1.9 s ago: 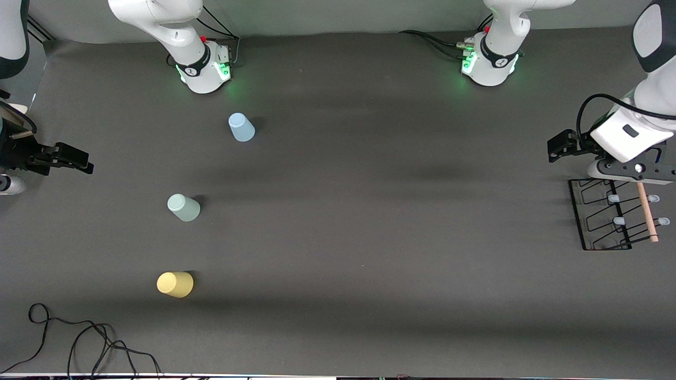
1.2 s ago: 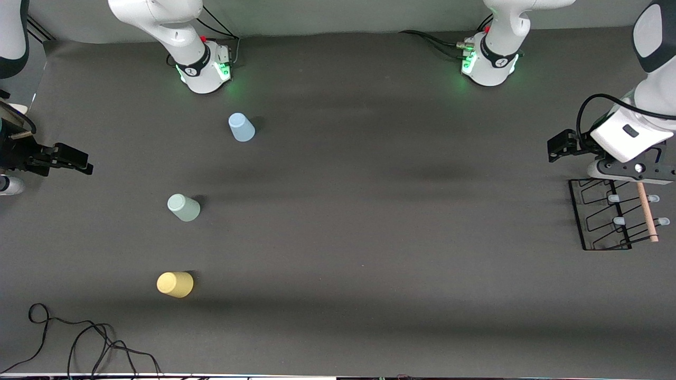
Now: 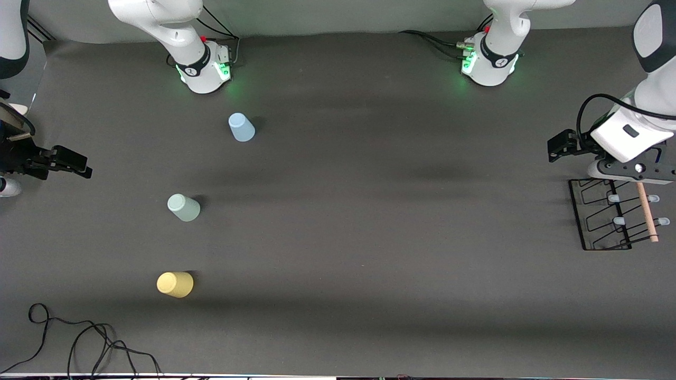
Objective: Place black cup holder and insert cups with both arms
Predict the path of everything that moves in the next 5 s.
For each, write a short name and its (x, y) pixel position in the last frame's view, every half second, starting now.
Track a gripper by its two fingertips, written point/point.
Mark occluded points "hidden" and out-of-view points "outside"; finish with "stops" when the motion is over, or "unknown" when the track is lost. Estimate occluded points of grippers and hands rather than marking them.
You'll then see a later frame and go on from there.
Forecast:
robot's left gripper: (552, 159)/(595, 163) (552, 158)/(595, 162) (552, 158)/(595, 162) (552, 158)/(595, 162) (552, 158)/(595, 162) (552, 158)/(595, 162) (586, 156)/(629, 159) (635, 162)/outside (633, 185)/(668, 187) (628, 198)/(658, 199) (637, 201)/(645, 201)

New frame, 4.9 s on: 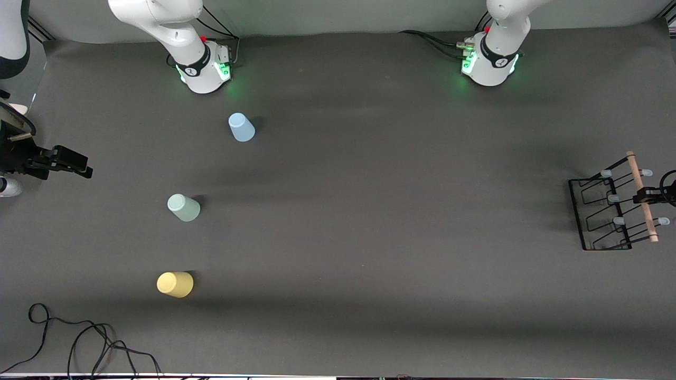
black wire cup holder with wooden handle: (615, 206) (601, 212) (577, 217) (513, 218) (433, 209) (359, 200) (327, 191) (322, 188) stops
robot's left gripper: (635, 200)/(649, 201) (634, 202)/(640, 203) (602, 211)/(607, 212) (523, 214)/(528, 214) (420, 205)/(426, 205) (354, 191)/(360, 192) (319, 180)/(324, 180) (309, 179)/(323, 180) (339, 184)/(373, 184) (458, 158)/(502, 161) (543, 166)/(589, 168)
robot's right gripper: (49, 175)/(89, 174) (50, 175)/(90, 174) (49, 175)/(89, 174) (49, 175)/(89, 174) (49, 175)/(89, 174) (50, 175)/(90, 174) (50, 176)/(90, 175) (50, 176)/(90, 175) (73, 161)/(111, 159) (111, 171)/(144, 169) (143, 191)/(172, 189)

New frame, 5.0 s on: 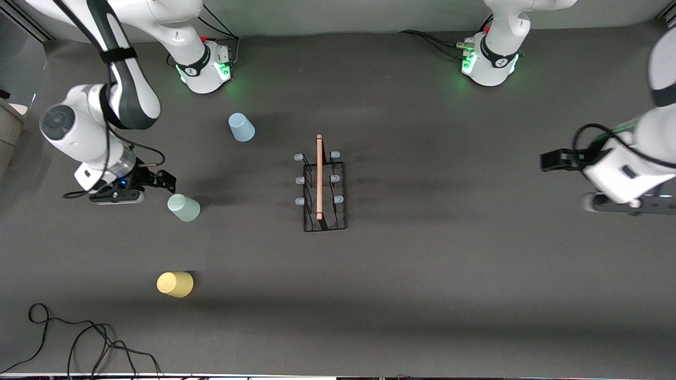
pale green cup: (184, 207) (184, 207) (181, 208) (171, 207) (193, 179) (259, 146) (286, 141) (293, 151) (300, 162) stops
robot's left gripper: (548, 168)/(594, 169) (562, 169)/(605, 169) (557, 156)/(601, 157) stops
robot's right gripper: (144, 192)/(173, 191) (156, 202)/(183, 201) (164, 204)/(187, 203) (158, 203)/(177, 202) (159, 176)/(182, 175) (254, 132)/(276, 138) (280, 128)/(294, 143) (286, 141)/(299, 155) (293, 149)/(306, 163) (291, 148)/(308, 169) (261, 136)/(284, 160)

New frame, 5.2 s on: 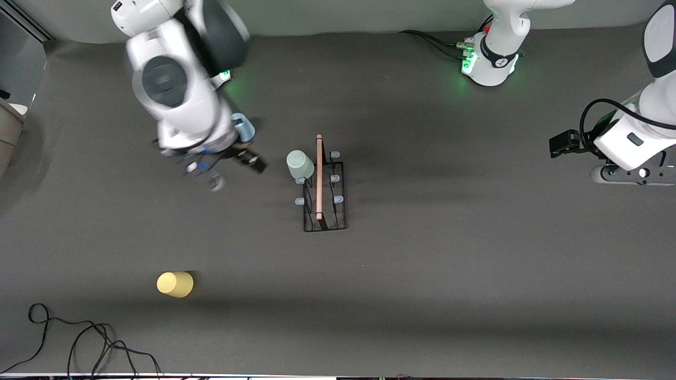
robot's right gripper: (230, 148)/(259, 168) (196, 165)/(228, 180) (196, 165)/(228, 180) (179, 174)/(213, 185) (179, 176)/(213, 186) (179, 176)/(213, 186) (176, 189)/(212, 193) (122, 230)/(158, 229) (130, 233)/(167, 230) (117, 243)/(154, 240) (100, 266)/(136, 262)

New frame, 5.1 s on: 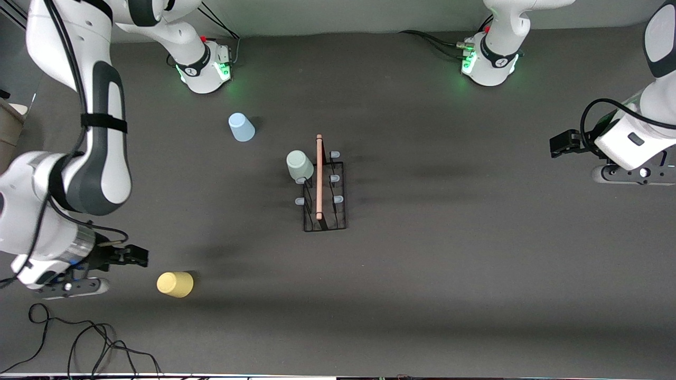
yellow cup: (175, 284) (175, 284) (175, 284) (175, 285) (167, 274) (183, 233) (220, 209) (257, 203) (286, 199) (292, 202) (298, 206)
robot's right gripper: (110, 267)/(145, 263) (148, 272)/(179, 270) (150, 276)/(179, 273) (159, 281)/(182, 277) (155, 281)/(176, 278) (158, 224)/(179, 231) (232, 179)/(250, 194) (270, 175)/(284, 192) (282, 188)/(294, 205) (291, 195)/(303, 211) (295, 196)/(309, 216)

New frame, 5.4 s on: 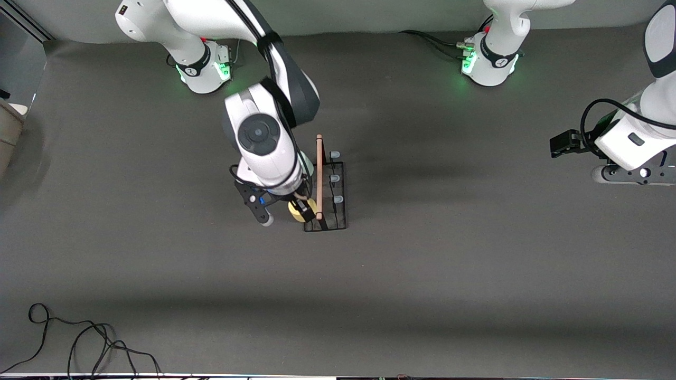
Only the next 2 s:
robot's right gripper: (287, 190)/(305, 215) (239, 153)/(268, 176) (141, 143)/(180, 151) (68, 157)/(107, 154) (50, 163)/(91, 160)

